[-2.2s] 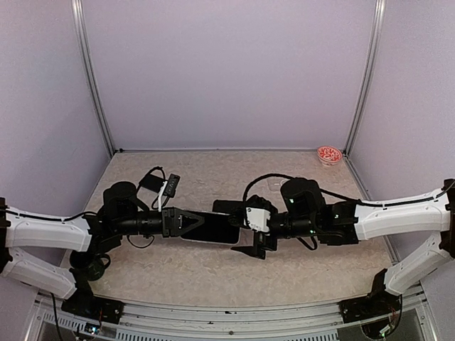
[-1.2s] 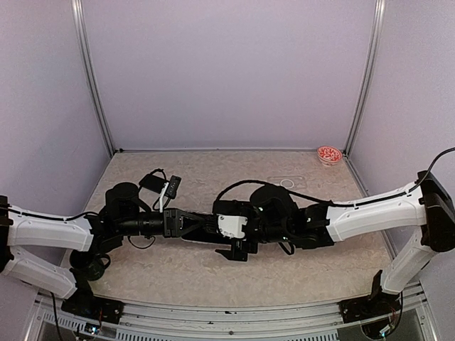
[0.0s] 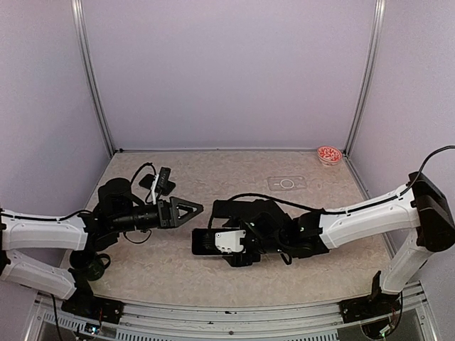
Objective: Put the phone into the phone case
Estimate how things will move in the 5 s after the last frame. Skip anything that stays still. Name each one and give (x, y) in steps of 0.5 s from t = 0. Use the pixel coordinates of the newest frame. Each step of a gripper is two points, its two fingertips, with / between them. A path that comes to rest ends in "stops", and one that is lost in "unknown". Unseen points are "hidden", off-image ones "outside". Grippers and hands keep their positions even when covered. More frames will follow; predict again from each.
black phone in clear case: (221, 242) (232, 236) (234, 239) stops
robot's left gripper: (192, 210)/(202, 208) (158, 211)/(169, 201) (153, 213)/(164, 202) (152, 213)/(163, 202) (152, 214)/(163, 203) (151, 215)/(162, 204) (150, 215)/(161, 203) (146, 198)/(159, 184) (141, 175)/(154, 158) (146, 170)/(156, 152) (136, 166)/(147, 149)
robot's right gripper: (224, 255)/(225, 227) (236, 244)/(237, 219) (236, 252)/(235, 229) (236, 253)/(236, 231) (237, 255)/(239, 234) (236, 255)/(239, 234) (236, 253)/(240, 229) (236, 228)/(244, 200) (235, 220)/(247, 194) (238, 211)/(254, 187) (233, 203)/(252, 182)

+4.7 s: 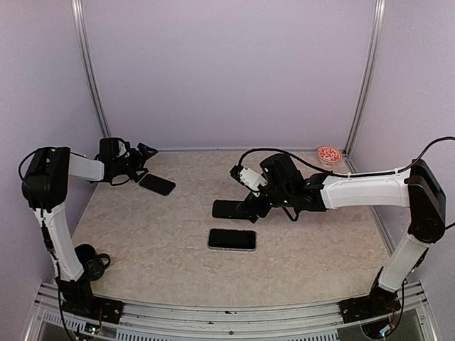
dark phone with blue edge: (157, 185) (157, 185) (159, 185) (171, 190) (187, 207) (191, 216) stops
robot's left gripper: (147, 170)/(156, 152) (133, 165)/(145, 149) (140, 176)/(153, 161) (164, 176)/(178, 165) (180, 191)/(192, 181) (173, 195)/(184, 182) (169, 170)/(177, 162) (163, 174)/(167, 171) (162, 176)/(167, 175) (162, 175)/(166, 174) (159, 173)/(165, 170)
robot's right gripper: (237, 208)/(255, 185) (232, 203)/(251, 182) (228, 205)/(246, 184) (225, 200)/(243, 180) (224, 201)/(242, 181) (214, 206)/(230, 186) (205, 214)/(215, 191) (196, 215)/(203, 191) (193, 221)/(201, 198) (193, 226)/(203, 204) (192, 225)/(203, 204)

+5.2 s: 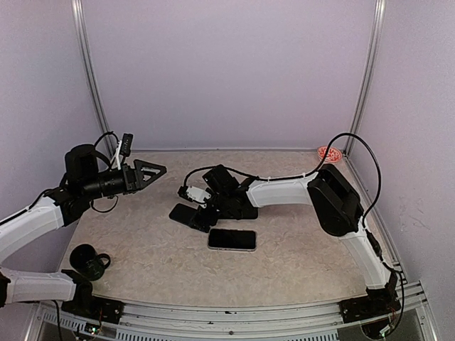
dark phone with blue edge: (191, 217) (191, 217) (191, 217) (189, 221) (186, 225) (184, 227) stops
robot's left gripper: (156, 175)/(165, 170) (148, 177)/(161, 167) (146, 178)/(159, 164) (146, 179)/(158, 164) (146, 179)/(158, 164) (144, 180)/(157, 164) (144, 179)/(156, 164) (143, 180)/(155, 164) (143, 180)/(156, 164) (143, 179)/(155, 164) (140, 180)/(152, 165)
robot's right gripper: (191, 227)/(201, 205) (190, 232)/(200, 210) (189, 232)/(198, 211) (189, 235)/(196, 216) (188, 236)/(193, 219) (186, 238)/(190, 221) (182, 238)/(188, 215) (181, 238)/(187, 216) (181, 238)/(186, 219) (181, 238)/(186, 219) (175, 222)/(181, 202)

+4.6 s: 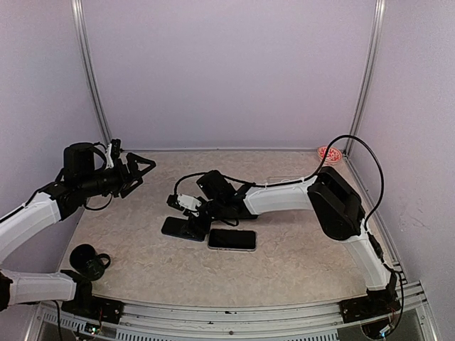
clear phone case with white ring: (287, 183) (287, 183) (287, 183) (287, 183) (287, 183) (287, 183) (276, 184) (254, 190) (232, 204) (209, 219) (188, 239)
robot's left gripper: (142, 179)/(154, 164) (139, 180)/(151, 165) (138, 183)/(150, 168) (139, 186)/(151, 171) (139, 187)/(151, 172) (140, 188)/(152, 174) (141, 188)/(153, 178) (140, 187)/(153, 177) (140, 187)/(153, 177) (139, 186)/(153, 177) (138, 190)/(151, 180)
robot's right gripper: (180, 235)/(185, 216) (180, 221)/(188, 199) (244, 182)/(261, 169) (260, 174)/(274, 167) (263, 181)/(275, 177) (263, 185)/(270, 182) (263, 189)/(263, 189) (241, 197)/(241, 197) (228, 220)/(228, 220) (217, 242)/(217, 242) (203, 263)/(203, 263)

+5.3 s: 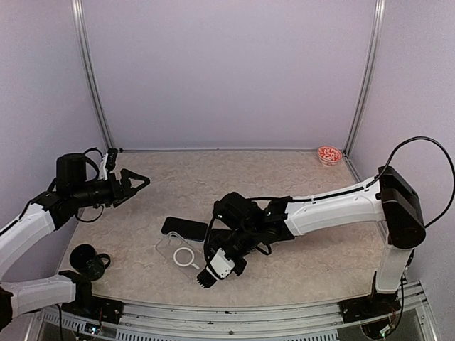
clear phone case with white ring: (182, 256) (176, 257) (178, 260) (181, 264) stops
robot's left gripper: (136, 190)/(148, 181) (136, 193)/(148, 183) (137, 192)/(148, 182) (137, 192)/(148, 181) (138, 193)/(149, 182) (139, 194)/(150, 181) (142, 195)/(154, 182) (143, 197)/(155, 184) (142, 198)/(155, 185) (142, 199)/(154, 186) (142, 202)/(155, 189)
robot's right gripper: (203, 276)/(203, 276) (197, 276)/(197, 276) (200, 277)/(196, 274) (205, 278)/(188, 261) (197, 266)/(181, 233) (192, 240)/(190, 203) (194, 213)/(199, 181) (188, 214)/(193, 188) (184, 214)/(190, 190) (184, 219)/(190, 196) (188, 232)/(193, 209)

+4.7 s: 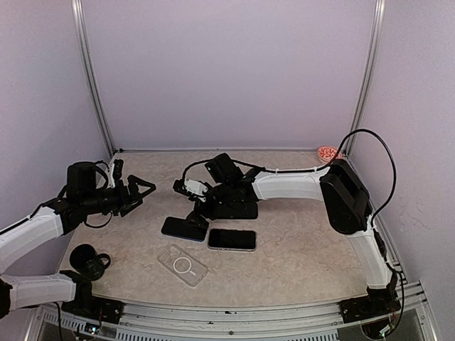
dark phone with blue edge: (185, 229) (185, 229) (185, 229) (185, 229) (184, 228) (184, 225) (183, 223) (191, 219) (207, 211) (219, 201) (222, 195)
robot's left gripper: (142, 200)/(154, 187) (143, 206)/(156, 193) (143, 213)/(157, 201) (143, 213)/(157, 201) (143, 213)/(157, 201) (143, 213)/(157, 201) (142, 212)/(156, 200) (142, 212)/(156, 199) (149, 223)/(163, 214) (155, 249)/(171, 246) (158, 251)/(167, 250)
robot's right gripper: (185, 224)/(191, 201) (190, 236)/(196, 213) (189, 239)/(194, 216) (184, 240)/(190, 219) (183, 237)/(188, 221) (182, 235)/(187, 219) (181, 233)/(186, 216) (184, 222)/(190, 204) (206, 224)/(214, 207) (216, 209)/(225, 191) (220, 205)/(230, 187)

